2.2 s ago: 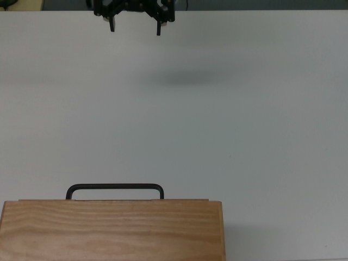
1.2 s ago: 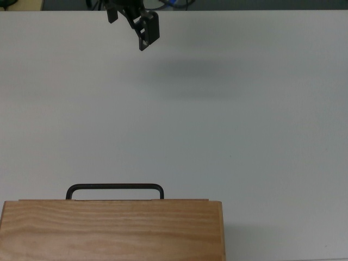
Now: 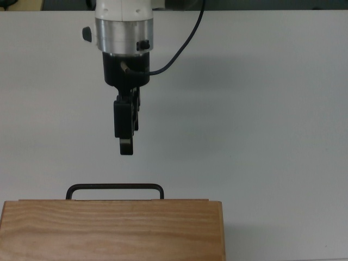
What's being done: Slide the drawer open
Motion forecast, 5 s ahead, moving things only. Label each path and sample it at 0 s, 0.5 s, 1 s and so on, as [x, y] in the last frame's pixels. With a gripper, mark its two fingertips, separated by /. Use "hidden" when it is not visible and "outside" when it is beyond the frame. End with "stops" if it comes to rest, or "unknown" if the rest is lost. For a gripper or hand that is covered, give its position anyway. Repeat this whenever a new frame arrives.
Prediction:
wooden drawer with black handle: [114, 258] [114, 258] [114, 258] [114, 258] [115, 251] [116, 234] [118, 216] [119, 200] [120, 180] [122, 157] [123, 144]
gripper: [133, 132]/[126, 154] [131, 166]/[122, 182] [124, 185]/[115, 196] [119, 193]/[117, 196] [119, 189]/[117, 192] [121, 167]/[119, 171] [123, 143]/[121, 146] [125, 136]/[124, 140] [124, 115]/[123, 120] [126, 89]/[125, 94] [122, 65]/[122, 71]

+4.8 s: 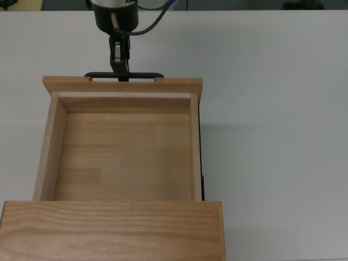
gripper: [125, 75]/[124, 80] [120, 53]/[119, 59] [119, 42]/[121, 58] [113, 26]/[141, 49] [109, 26]/[148, 33] [105, 27]/[145, 32] [109, 34]/[150, 37] [109, 37]/[150, 40] stops

